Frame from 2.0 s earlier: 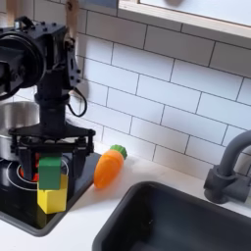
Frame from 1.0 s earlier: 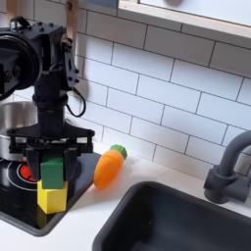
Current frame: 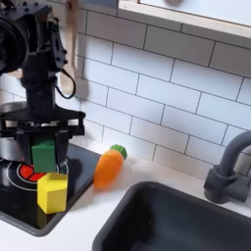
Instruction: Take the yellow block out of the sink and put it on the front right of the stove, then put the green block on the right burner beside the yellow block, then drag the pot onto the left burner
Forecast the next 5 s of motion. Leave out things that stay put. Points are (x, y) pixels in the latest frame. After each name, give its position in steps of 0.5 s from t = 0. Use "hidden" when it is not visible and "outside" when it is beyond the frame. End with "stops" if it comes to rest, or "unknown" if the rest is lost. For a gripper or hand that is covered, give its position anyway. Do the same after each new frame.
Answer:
green block: (44, 155) (31, 155) (18, 158) (9, 169) (5, 182) (5, 184) stops
gripper: (44, 153) (29, 152) (18, 154) (8, 165) (2, 181) (3, 188) (8, 175) (5, 159) (8, 160) (12, 141) (15, 120)

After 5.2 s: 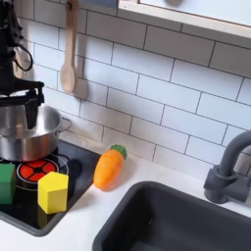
steel pot: (26, 131) (26, 131) (26, 131) (27, 133) (29, 134) (31, 134) (37, 134) (39, 133) (40, 133) (39, 131) (36, 123)
gripper: (10, 118) (9, 116) (9, 118) (2, 118) (3, 118) (3, 119) (16, 119) (17, 111) (10, 115) outside outside

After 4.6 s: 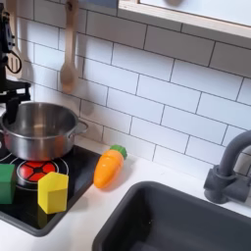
steel pot: (39, 131) (36, 123) (36, 126) (29, 128) (22, 130) (16, 133) (12, 133) (9, 132) (7, 132) (4, 131) (2, 132)

